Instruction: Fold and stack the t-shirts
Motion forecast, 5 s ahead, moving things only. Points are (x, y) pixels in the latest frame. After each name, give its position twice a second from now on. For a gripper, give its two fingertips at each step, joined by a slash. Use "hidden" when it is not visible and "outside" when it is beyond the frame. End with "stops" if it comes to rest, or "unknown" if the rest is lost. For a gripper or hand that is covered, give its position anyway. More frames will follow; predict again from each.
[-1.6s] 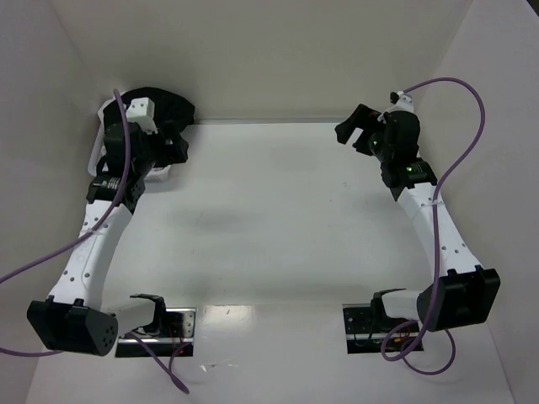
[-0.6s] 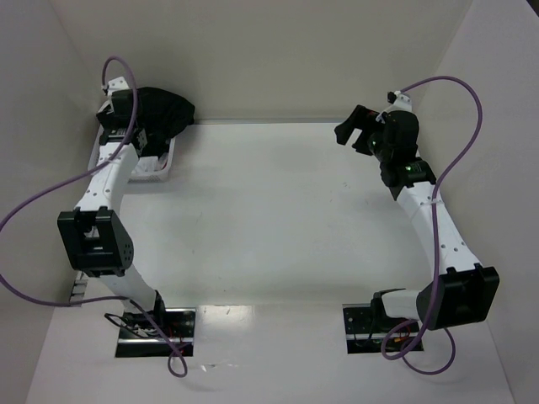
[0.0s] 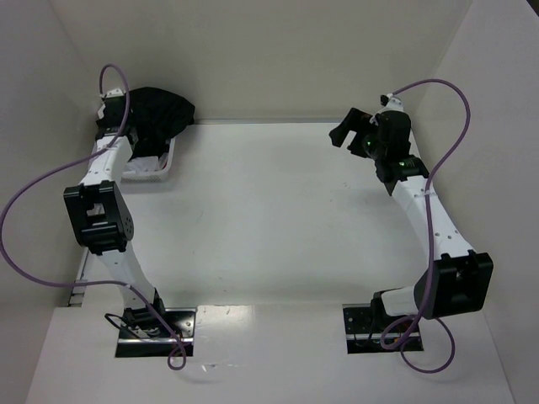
black t-shirt: (152, 120) (152, 120) (152, 120) (203, 124) (285, 150) (297, 227) (292, 243) stops
robot's left gripper: (123, 142)/(148, 131) (134, 148)/(150, 142) (143, 139)/(143, 139) (204, 72)/(204, 72) (249, 56)/(249, 56) (258, 117)/(276, 124) (236, 150)/(266, 157) (240, 189)/(267, 195) (251, 198)/(274, 209) (251, 198)/(271, 208) (257, 204)/(273, 213)
robot's right gripper: (331, 133)/(355, 141) (329, 134)/(353, 143) (326, 128)/(349, 137) (305, 101)/(326, 107) (328, 106)/(353, 110) (330, 123)/(355, 129) (320, 146)/(345, 152) (319, 161)/(343, 169) (320, 166)/(345, 175) (323, 167)/(347, 176) (328, 167)/(352, 176)

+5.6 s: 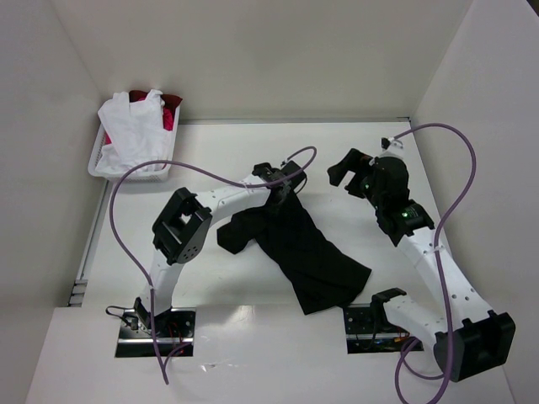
black t-shirt: (292, 243) (291, 240) (286, 230) (281, 221) (275, 216) (273, 215) (272, 213) (271, 213) (264, 209) (246, 178) (237, 155)
robot's left gripper: (264, 207)/(264, 207) (258, 163)/(258, 163) (231, 147)/(231, 147) (215, 139)/(215, 139) (199, 144)/(199, 144) (196, 147)/(196, 147) (196, 146)/(196, 146) (194, 146)/(194, 146) (190, 142)/(190, 142) (163, 92)/(163, 92) (109, 106)/(109, 106)
robot's right gripper: (330, 169)/(354, 179) (320, 186)/(344, 193) (309, 198)/(331, 204) (280, 225)/(302, 222) (259, 256)/(277, 247) (267, 257)/(279, 251) (266, 270)/(282, 260) (273, 269)/(279, 265) (263, 237)/(263, 237) (305, 118)/(305, 118) (378, 106)/(378, 106)

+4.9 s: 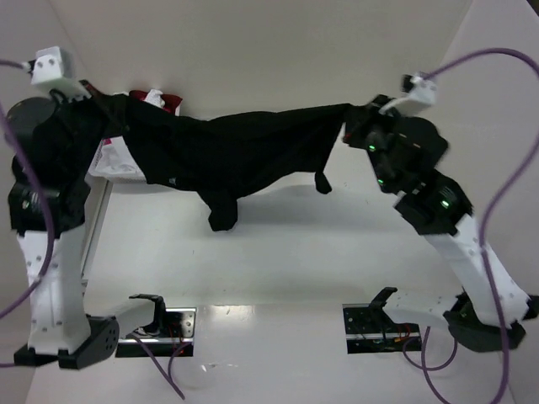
black t-shirt: (232, 151) (265, 172) (255, 208) (265, 140) (270, 116) (280, 167) (277, 229) (276, 230) (281, 208) (290, 189) (294, 185)
robot's left gripper: (122, 96)/(122, 96) (96, 107)/(96, 107) (164, 110)/(164, 110) (177, 72)/(177, 72) (156, 79)/(156, 79) (77, 127)/(77, 127) (163, 142)/(163, 142) (192, 153)/(192, 153) (201, 130)/(201, 130) (219, 115)/(219, 115) (228, 112)/(228, 112)
robot's right gripper: (348, 105)/(348, 105) (413, 104)/(413, 104) (359, 135)/(359, 135) (365, 97)/(365, 97) (395, 98)/(395, 98) (460, 131)/(460, 131) (389, 152)/(389, 152) (372, 174)/(372, 174) (370, 155)/(370, 155) (373, 133)/(373, 133) (372, 128)/(372, 128)

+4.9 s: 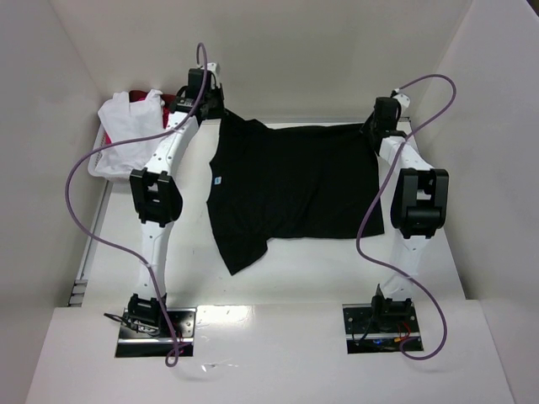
black t-shirt: (291, 184) (309, 188) (308, 193) (307, 197) (307, 198) (307, 194) (306, 183) (306, 173) (307, 171) (307, 177) (307, 183)
robot's left gripper: (226, 112)/(226, 112) (234, 144)/(234, 144) (235, 152)/(235, 152) (239, 176)/(239, 176) (238, 179)/(238, 179) (236, 140)/(236, 140) (238, 102)/(238, 102) (235, 99)/(235, 99) (237, 110)/(237, 110) (236, 119)/(236, 119) (244, 139)/(244, 139)
robot's right gripper: (370, 127)/(370, 127) (387, 129)/(387, 129) (382, 142)/(382, 142) (383, 155)/(383, 155) (387, 160)/(387, 160) (395, 135)/(395, 135) (387, 138)/(387, 138) (388, 123)/(388, 123) (386, 121)/(386, 121) (381, 142)/(381, 142) (380, 146)/(380, 146)

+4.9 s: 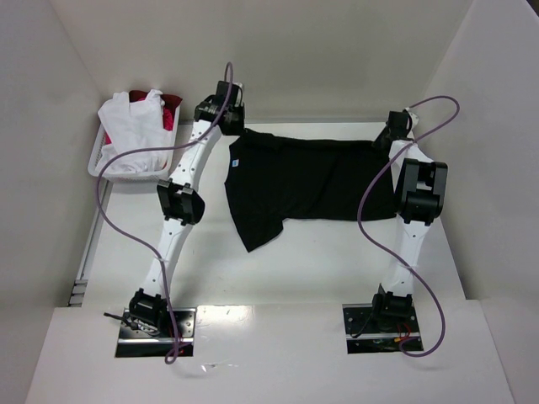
robot's left gripper: (242, 134)/(242, 134) (244, 153)/(244, 153) (240, 171)/(240, 171) (236, 164)/(248, 164) (228, 124)/(246, 122) (230, 135)/(248, 132) (232, 139)/(249, 136) (235, 146)/(248, 144) (237, 152)/(247, 150) (244, 151)/(244, 151) (236, 152)/(236, 152)
robot's right gripper: (380, 146)/(380, 146) (379, 155)/(379, 155) (380, 156)/(380, 156) (379, 159)/(380, 159) (381, 155)/(382, 155) (373, 159)/(392, 172) (378, 134)/(397, 147) (377, 147)/(388, 155) (379, 149)/(382, 151) (381, 149)/(381, 149) (385, 139)/(385, 139)

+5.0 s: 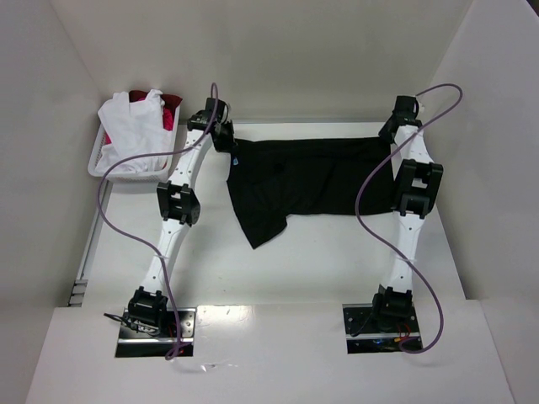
black t-shirt: (308, 181) (308, 180) (308, 180) (308, 180) (308, 180) (307, 182) (298, 184) (297, 184) (297, 184) (294, 184) (278, 181)
robot's left gripper: (235, 152)/(235, 152) (224, 153)/(240, 149) (233, 142)/(253, 140) (255, 155)/(272, 156) (255, 172)/(266, 174) (254, 183)/(254, 183) (237, 179)/(255, 183) (223, 133)/(241, 131) (237, 157)/(243, 155) (227, 159)/(231, 158) (205, 157)/(217, 155)
robot's right gripper: (385, 138)/(385, 138) (375, 137)/(387, 145) (370, 149)/(383, 158) (372, 154)/(383, 161) (375, 156)/(380, 159) (379, 157)/(380, 158) (374, 152)/(390, 162) (373, 134)/(391, 145) stops

